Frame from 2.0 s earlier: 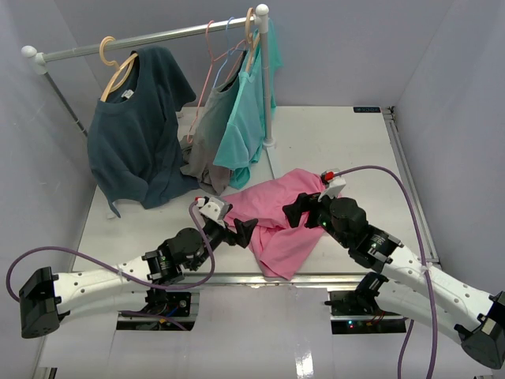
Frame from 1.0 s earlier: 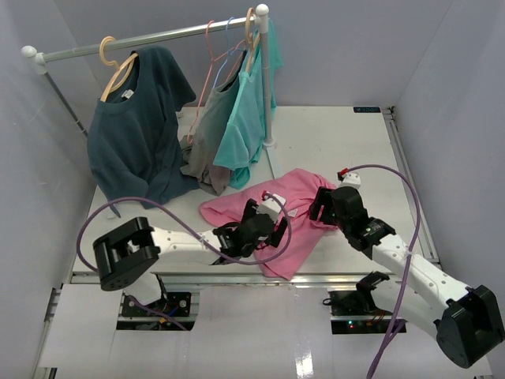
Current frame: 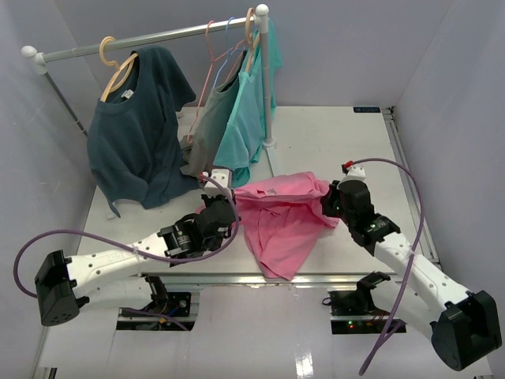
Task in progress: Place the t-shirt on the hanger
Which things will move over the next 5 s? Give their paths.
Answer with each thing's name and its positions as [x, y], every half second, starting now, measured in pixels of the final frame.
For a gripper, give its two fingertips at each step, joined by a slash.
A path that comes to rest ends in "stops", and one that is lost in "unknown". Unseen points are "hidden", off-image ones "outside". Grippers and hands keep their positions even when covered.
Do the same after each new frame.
robot's left gripper: [233, 194]/[233, 194] [213, 220]/[233, 221] [239, 219]/[257, 224] [242, 219]/[246, 220] [241, 211]/[241, 211] [246, 202]/[246, 202] [247, 203]/[247, 203] [245, 203]/[245, 203] [241, 207]/[241, 207] stops
robot's right gripper: [323, 200]/[323, 200] [321, 214]/[331, 215] [312, 208]/[319, 208] [313, 203]/[321, 204] [303, 207]/[315, 207] [283, 219]/[299, 217] [280, 220]/[293, 219] [290, 219]/[290, 219] [301, 211]/[302, 211] [293, 214]/[301, 213] [283, 219]/[291, 218]

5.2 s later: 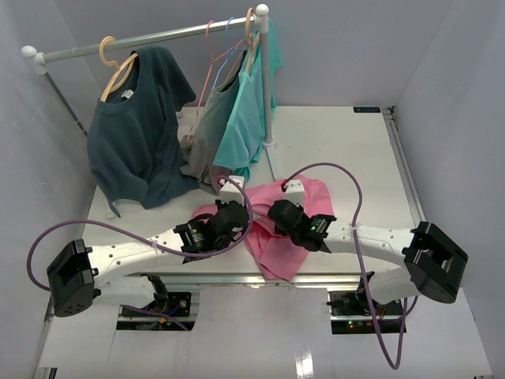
robot's left gripper: [244, 208]/[244, 208] [244, 209]/[244, 209] [243, 210]/[243, 210] [237, 212]/[246, 213] [233, 223]/[248, 226] [236, 225]/[236, 225] [237, 220]/[237, 220] [239, 218]/[239, 218] [246, 209]/[246, 209] [244, 209]/[244, 209] [242, 208]/[242, 208]
robot's right gripper: [278, 221]/[287, 220] [280, 224]/[287, 224] [287, 222]/[288, 222] [287, 219]/[287, 219] [286, 218]/[286, 218] [287, 219]/[287, 219] [289, 223]/[289, 223] [278, 230]/[296, 227] [266, 218]/[283, 212] [275, 219]/[290, 216] [294, 221]/[294, 221]

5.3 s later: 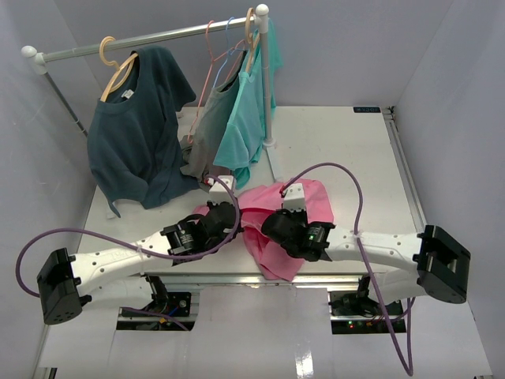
pink t-shirt: [278, 222] [271, 225] [268, 226] [267, 226] [267, 226] [267, 226] [267, 226] [267, 226] [270, 224] [288, 221] [297, 221]
pink wire hanger: [215, 77] [215, 77] [215, 77] [215, 77] [215, 77] [208, 77] [182, 71] [163, 130] [174, 118] [221, 161] [263, 198]
robot's left gripper: [240, 211]/[240, 211] [227, 183]/[250, 185] [191, 97]/[215, 95] [187, 84]/[206, 86] [195, 88]/[211, 91] [203, 91]/[203, 91] [178, 84]/[178, 84] [161, 150]/[161, 150] [161, 143]/[161, 143] [212, 183]/[212, 183] [248, 210]/[248, 210]
robot's right gripper: [293, 216]/[293, 216] [290, 214]/[290, 214] [289, 215]/[289, 215] [291, 215]/[291, 215] [292, 216]/[292, 216] [292, 216]/[292, 215] [292, 216]/[292, 215] [293, 215]/[293, 215] [308, 201]/[309, 201] [339, 180]/[339, 180] [345, 181]/[345, 181]

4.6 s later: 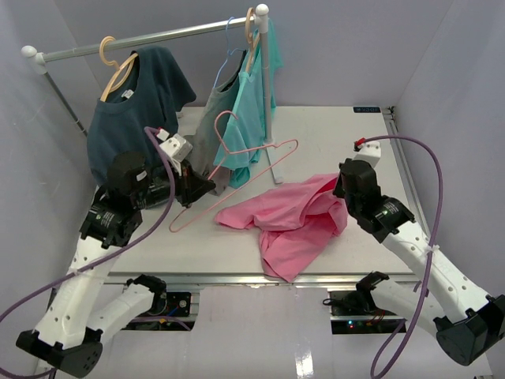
pink t-shirt: [294, 220] [297, 221] [297, 223] [295, 224] [291, 229] [286, 233] [285, 233] [284, 233] [284, 233] [286, 237] [290, 242]
pink wire hanger: [234, 174] [263, 201] [267, 209] [273, 216] [271, 222] [270, 227] [267, 228] [264, 230] [263, 232] [264, 236] [267, 241]
robot's left gripper: [215, 183]/[215, 183] [247, 210]/[247, 210] [252, 215]/[252, 215] [266, 222]/[266, 222] [260, 233]/[260, 233] [262, 237]/[262, 237] [258, 237]/[258, 237] [252, 237]/[252, 237] [251, 241]/[251, 241] stops
robot's right gripper: [341, 178]/[342, 178] [344, 181]/[344, 181] [341, 182]/[341, 182] [323, 186]/[323, 186] [300, 200]/[300, 200] [274, 213]/[275, 212] [280, 213]/[293, 203] [286, 224]/[296, 202] [276, 235]/[279, 210] [271, 239]/[272, 220] [269, 231]/[270, 229]

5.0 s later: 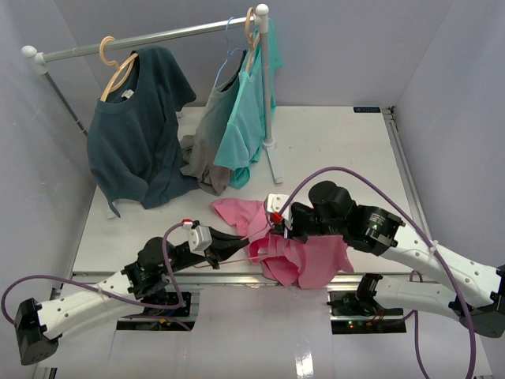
pink t-shirt: [290, 242] [292, 243] [297, 241] [297, 242] [297, 242] [297, 242] [297, 243] [291, 238] [282, 238] [277, 236] [264, 228]
pink wire hanger: [266, 242] [276, 227] [286, 214] [289, 212] [289, 212] [289, 213] [288, 216] [284, 216] [276, 217] [276, 214] [267, 209]
robot's left gripper: [250, 241]/[250, 241] [224, 194]/[241, 211] [223, 213]/[238, 219] [241, 226]/[254, 231] [253, 230]/[265, 235] [257, 236]/[268, 241] [247, 215]/[247, 215] [216, 181]/[216, 181] [212, 172]/[212, 172] [204, 180]/[204, 180] [208, 167]/[208, 167]
robot's right gripper: [269, 231]/[269, 230] [284, 218]/[284, 217] [302, 206]/[303, 205] [305, 204]/[306, 203] [305, 205]/[305, 204] [304, 205]/[305, 204] [304, 210]/[305, 209] [301, 210]/[301, 209] [295, 212]/[296, 211] [298, 210]/[299, 209] [291, 214]/[292, 214]

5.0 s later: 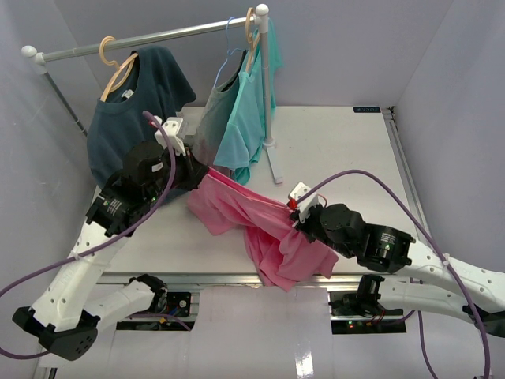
pink t-shirt: [264, 227] [271, 232] [276, 235] [276, 237] [275, 243] [274, 246] [269, 249] [264, 243] [267, 245] [270, 245] [280, 242]
pink wire hanger: [267, 209] [267, 212] [272, 210] [271, 216] [271, 223] [270, 225] [266, 221] [264, 214] [269, 222] [273, 222] [292, 215]
robot's left gripper: [206, 167]/[206, 167] [241, 185]/[241, 185] [250, 187]/[268, 203] [233, 169]/[249, 191] [240, 195]/[245, 219] [247, 223]/[247, 223] [237, 224]/[237, 224] [232, 219]/[232, 219] [238, 226]/[238, 226] [242, 215]/[246, 234] [226, 180]/[237, 206]
robot's right gripper: [291, 214]/[292, 214] [281, 209]/[282, 209] [285, 201]/[286, 200] [285, 213]/[286, 212] [282, 221]/[282, 220] [280, 217]/[280, 216] [285, 213]/[305, 191] [282, 212]/[291, 200] [260, 213]/[268, 195] [252, 201]/[253, 199] [277, 198]/[278, 196]

